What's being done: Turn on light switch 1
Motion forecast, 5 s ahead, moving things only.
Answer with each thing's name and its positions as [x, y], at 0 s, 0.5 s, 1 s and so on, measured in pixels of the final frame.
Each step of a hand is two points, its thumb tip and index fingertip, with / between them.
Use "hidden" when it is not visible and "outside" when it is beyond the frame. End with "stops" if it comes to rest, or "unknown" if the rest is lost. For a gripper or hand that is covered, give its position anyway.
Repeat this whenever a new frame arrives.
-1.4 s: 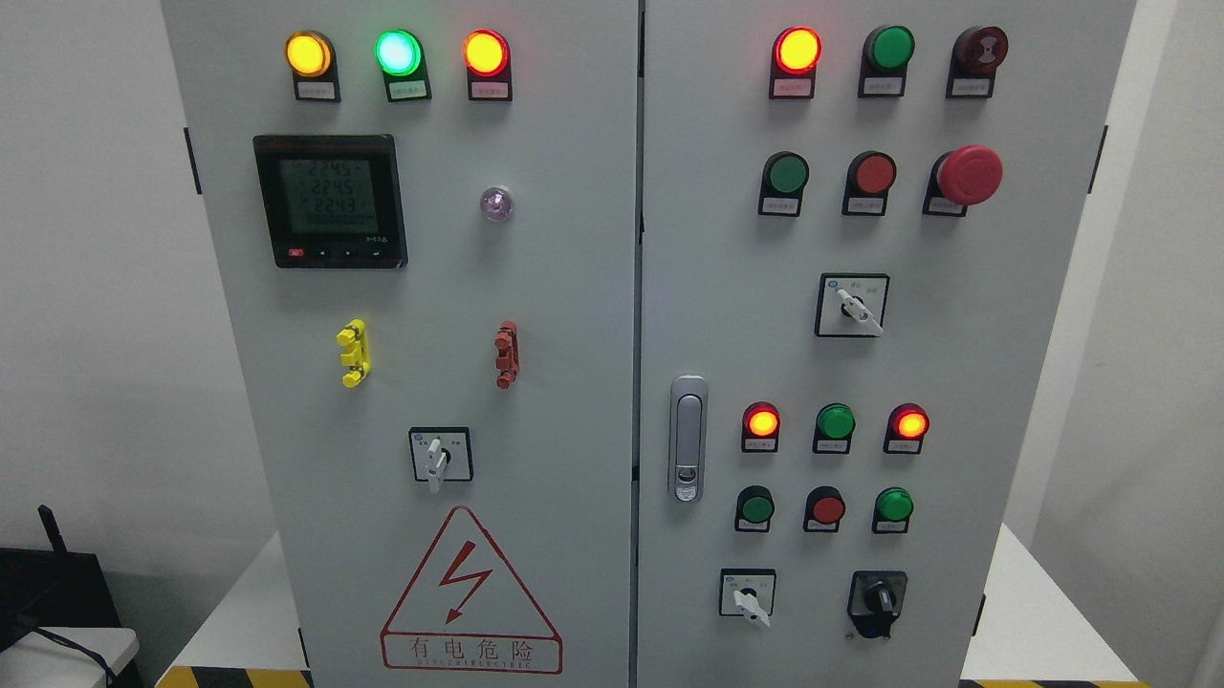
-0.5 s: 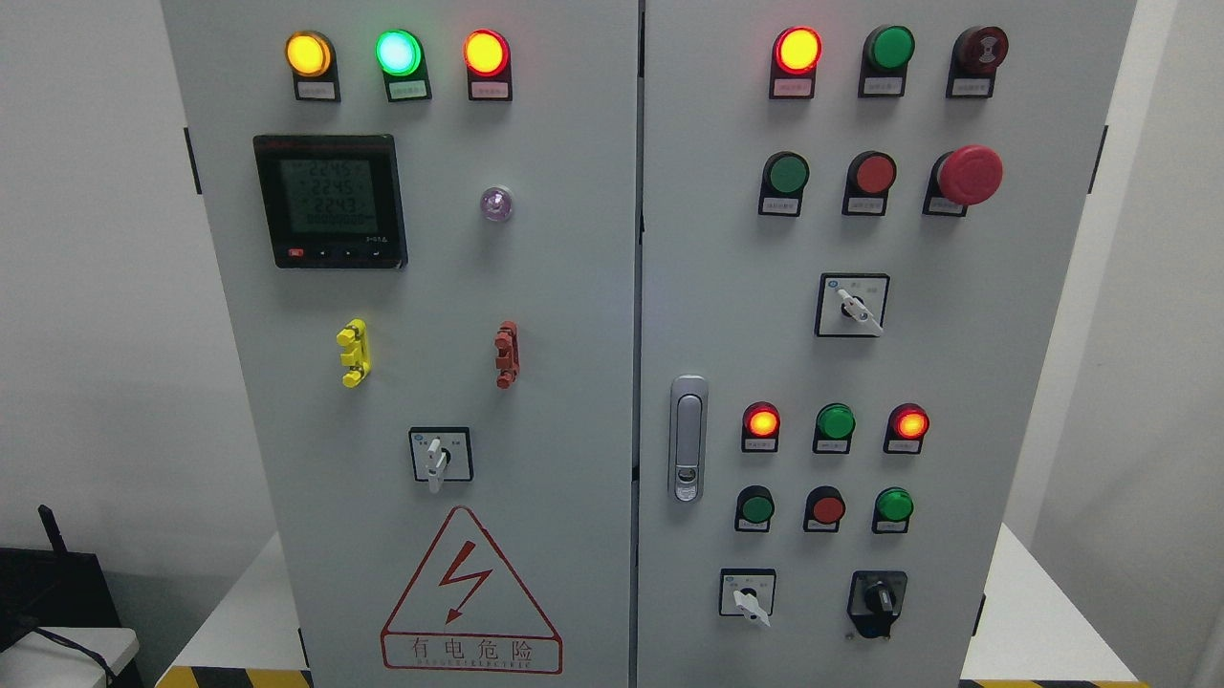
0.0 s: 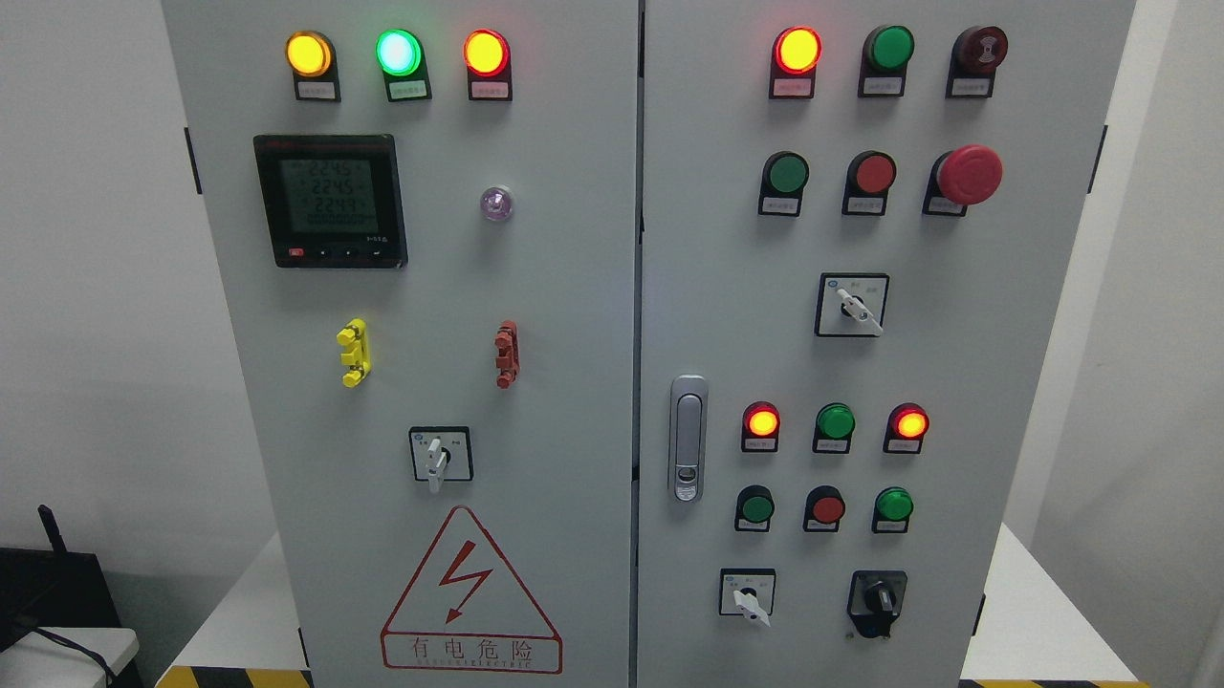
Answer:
dark grey robot hand: outside outside outside outside outside outside [161, 587]/[191, 575] [291, 523]/[273, 524] [382, 501]/[358, 516] [418, 492]/[386, 514] [423, 478]/[387, 501]

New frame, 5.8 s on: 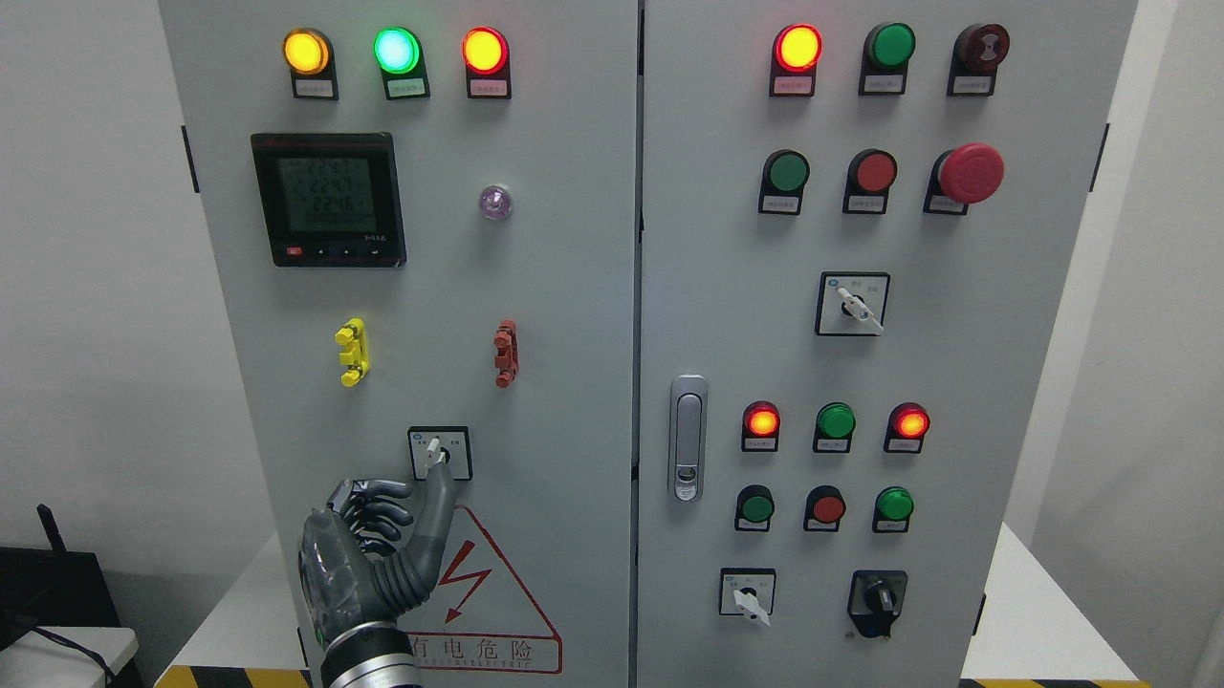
dark grey robot hand: [442, 464]/[409, 489] [449, 461]/[419, 487] [451, 457]/[423, 480] [451, 451]/[425, 477] stops

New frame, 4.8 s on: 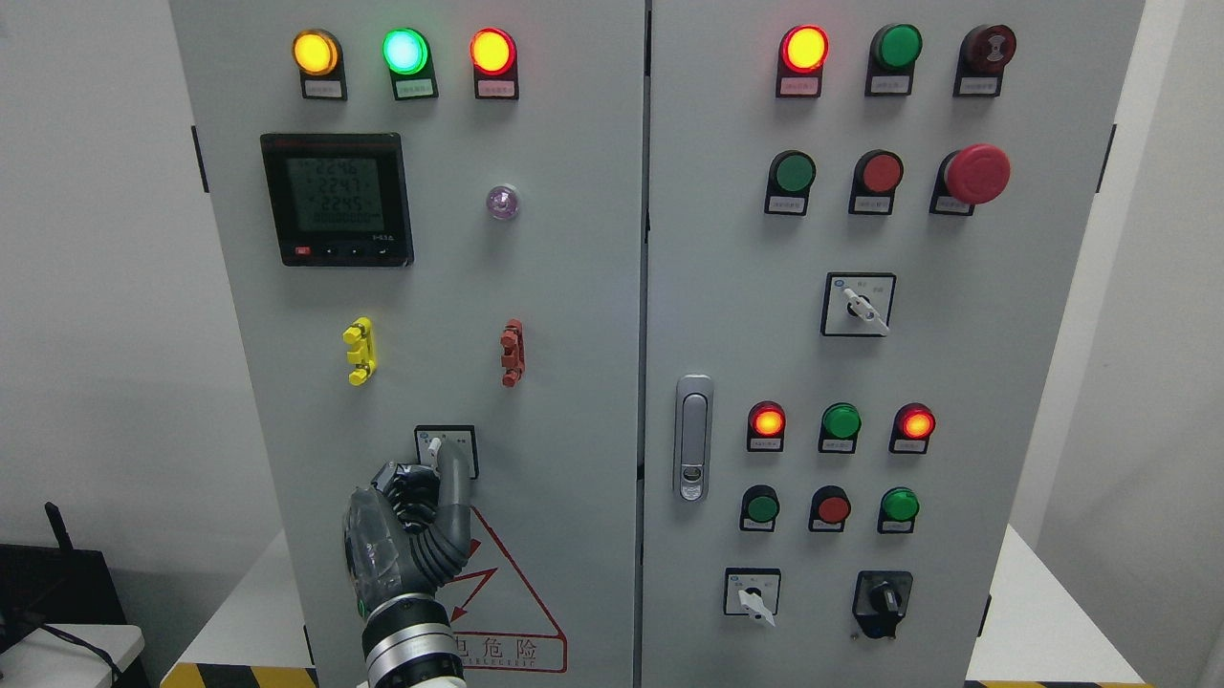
dark grey robot hand: [453, 443]/[434, 472] [438, 445]/[419, 464] [428, 443]/[415, 466] [439, 450]/[420, 476] [451, 456]/[424, 485] outside outside outside outside outside outside

